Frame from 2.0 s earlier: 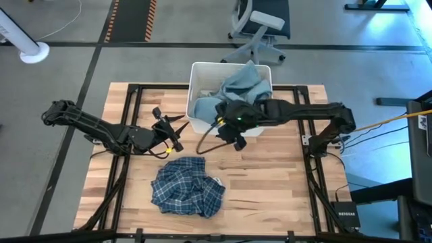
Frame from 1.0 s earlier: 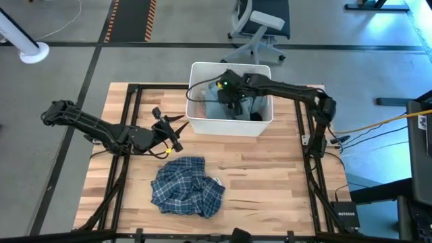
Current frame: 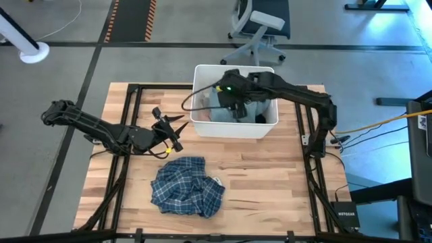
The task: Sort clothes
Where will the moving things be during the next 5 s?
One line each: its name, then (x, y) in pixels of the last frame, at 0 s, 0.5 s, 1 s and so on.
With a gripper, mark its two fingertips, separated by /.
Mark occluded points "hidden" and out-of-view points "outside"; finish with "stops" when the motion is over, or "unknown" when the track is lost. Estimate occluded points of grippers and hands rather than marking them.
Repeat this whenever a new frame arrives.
blue plaid garment: (187, 188) (187, 188) (187, 188) (187, 188) (187, 188) (183, 189) (179, 190) (177, 190) (176, 190) (175, 188) (173, 184)
robot's left gripper: (184, 116)/(188, 122) (184, 116)/(188, 122) (185, 120)/(188, 126) (171, 154)/(172, 159) (165, 174)/(165, 179) (167, 176)/(166, 182) (166, 179)/(164, 185) (169, 173)/(168, 179) (171, 163)/(170, 170) stops
robot's right gripper: (228, 101)/(226, 91) (227, 160)/(221, 151) (228, 194)/(222, 186) (228, 198)/(223, 190) (223, 203)/(218, 196) (201, 205)/(198, 197) (194, 204)/(192, 195) (190, 201)/(189, 191) (188, 198)/(187, 189) (188, 186)/(188, 177) (189, 177)/(190, 169)

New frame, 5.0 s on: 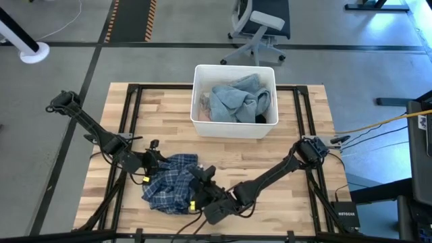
blue plaid garment: (173, 184) (173, 184) (173, 184) (172, 183) (169, 181) (160, 167) (161, 167) (164, 170) (169, 172) (177, 172) (185, 173)
robot's left gripper: (171, 163)/(170, 169) (171, 163)/(170, 169) (171, 163)/(170, 170) (171, 163)/(170, 170) (171, 163)/(170, 170) (171, 164)/(170, 170) (154, 162)/(153, 168) (144, 168)/(143, 173) (166, 178)/(165, 183) (177, 182)/(175, 187) (183, 185)/(181, 191)
robot's right gripper: (189, 177)/(190, 169) (189, 179)/(191, 165) (193, 188)/(191, 175) (201, 205)/(196, 189) (188, 198)/(181, 184) (181, 183)/(176, 168) (183, 185)/(178, 171) (183, 185)/(178, 171) (177, 185)/(171, 172) (173, 184)/(167, 173) (172, 190)/(167, 179)

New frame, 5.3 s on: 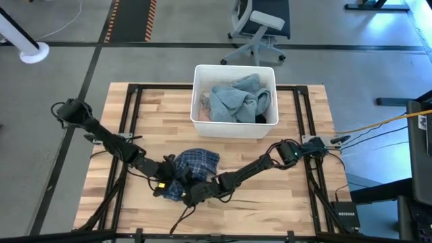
blue plaid garment: (190, 173) (194, 174) (206, 147) (219, 85) (223, 80) (225, 89) (225, 92) (225, 93) (226, 94) stops
robot's left gripper: (181, 183)/(179, 189) (173, 178)/(170, 184) (169, 147)/(168, 154) (168, 131)/(168, 139) (169, 133)/(170, 140) (169, 133)/(170, 141) (171, 136)/(171, 142) (171, 137)/(171, 143) (173, 140)/(173, 147) stops
robot's right gripper: (177, 183)/(175, 179) (182, 184)/(180, 182) (196, 166)/(196, 163) (213, 95)/(215, 91) (218, 84)/(220, 77) (230, 92)/(234, 78) (233, 81)/(240, 67) (251, 98)/(256, 83) (241, 92)/(244, 78) (237, 105)/(237, 93) (247, 107)/(246, 92)

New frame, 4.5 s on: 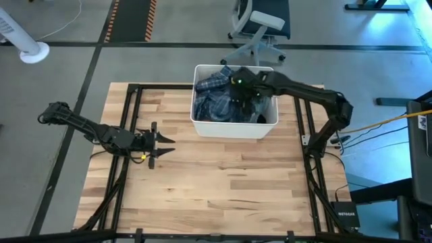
robot's left gripper: (175, 142)/(175, 149) (175, 142)/(175, 148) (173, 142)/(173, 148) (173, 143)/(172, 149) (171, 140)/(171, 146) (169, 141)/(168, 146) (168, 141)/(167, 147) (165, 145)/(164, 151) (166, 138)/(165, 144) (167, 131)/(168, 137) (168, 130)/(168, 135)
robot's right gripper: (237, 105)/(237, 93) (247, 107)/(246, 92) (247, 124)/(246, 109) (256, 142)/(256, 128) (263, 142)/(263, 128) (268, 151)/(266, 137) (263, 144)/(263, 131) stops

